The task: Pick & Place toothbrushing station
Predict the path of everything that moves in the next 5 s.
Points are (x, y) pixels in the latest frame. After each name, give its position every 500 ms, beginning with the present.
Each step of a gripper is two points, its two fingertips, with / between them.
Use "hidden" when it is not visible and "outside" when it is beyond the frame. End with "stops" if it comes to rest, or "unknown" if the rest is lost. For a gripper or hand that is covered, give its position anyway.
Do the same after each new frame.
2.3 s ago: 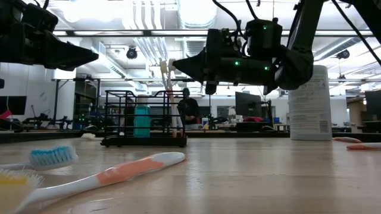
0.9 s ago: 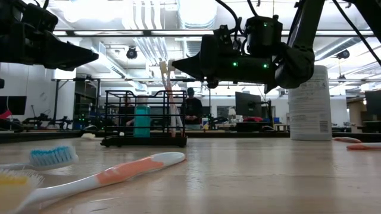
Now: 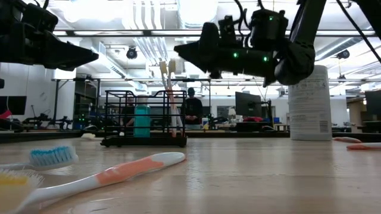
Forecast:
robot's right gripper: (175, 49)/(178, 53) (195, 35)/(200, 41) (256, 60)/(264, 67) (309, 69)/(320, 71) (343, 93)/(357, 93) (345, 103)/(365, 102) (318, 107)/(336, 108) (323, 107)/(338, 106) (343, 113)/(356, 108) (352, 125)/(363, 117) (356, 136)/(369, 128)

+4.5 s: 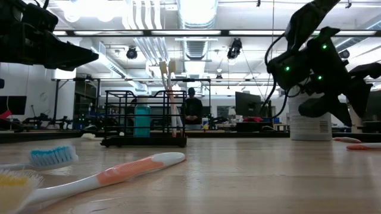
robot's right gripper: (352, 125)/(363, 117) (356, 136)/(369, 128) (360, 143)/(371, 137) (359, 145)/(368, 141) (361, 145)/(363, 144) (356, 141)/(357, 141) (346, 130)/(346, 130) (338, 116)/(338, 116) (324, 107)/(324, 107) (288, 105)/(288, 105) (281, 55)/(281, 55)

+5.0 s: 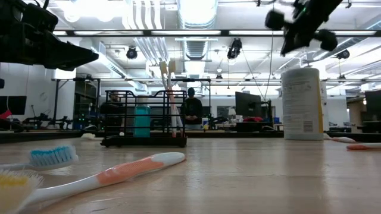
white and yellow wipes canister: (302, 104) (302, 104) (302, 104) (298, 104) (274, 105) (251, 106) (245, 106) stops
robot's right gripper: (281, 55)/(281, 55) (320, 50)/(320, 50) (330, 56)/(330, 56) (321, 76)/(321, 76) (292, 79)/(292, 79) (264, 91)/(264, 91) (257, 93)/(258, 93) (286, 83)/(286, 83) (319, 91)/(319, 91) (314, 92)/(325, 92) (319, 108)/(329, 106)

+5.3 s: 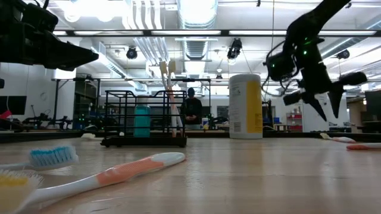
orange and white toothbrush: (339, 139) (339, 139) (339, 139) (340, 139) (335, 134) (322, 120) (293, 91) (265, 76) (252, 94) (248, 121) (250, 141)
robot's right gripper: (327, 120)/(336, 118) (341, 131)/(351, 127) (342, 138)/(351, 136) (349, 145)/(358, 143) (340, 137)/(341, 137) (328, 120)/(329, 120) (294, 86)/(295, 86) (275, 71)/(275, 72) (266, 85)/(266, 85) (262, 114)/(263, 114) (266, 135)/(267, 135)

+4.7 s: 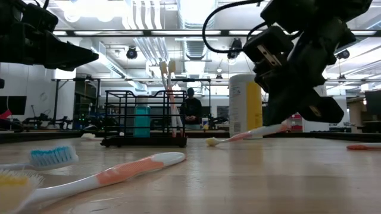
orange and white toothbrush: (249, 134) (250, 146) (250, 147) (252, 147) (252, 147) (253, 147) (254, 147) (255, 147) (255, 138) (236, 128) (215, 99)
robot's right gripper: (268, 126)/(269, 126) (269, 142)/(269, 142) (254, 119)/(255, 120) (233, 102)/(233, 103) (218, 100)/(225, 105) (214, 121)/(224, 127) (216, 129)/(225, 135) (216, 137)/(222, 141) (220, 140)/(221, 140) (212, 129)/(212, 129) (205, 78)/(205, 78)

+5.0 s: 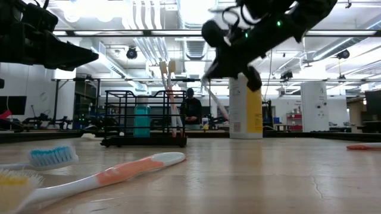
orange and white toothbrush: (215, 99) (198, 63) (195, 40) (187, 43) (179, 59) (176, 78) (176, 85) (176, 90) (174, 92) (174, 90) (173, 86)
robot's right gripper: (205, 78)/(205, 78) (197, 35)/(197, 35) (194, 6)/(194, 6) (188, 7)/(188, 8) (182, 21)/(182, 21) (176, 44)/(176, 44) (176, 46)/(177, 46) (175, 53)/(175, 53) (174, 56)/(174, 56) (174, 51)/(175, 54) (173, 44)/(176, 50)

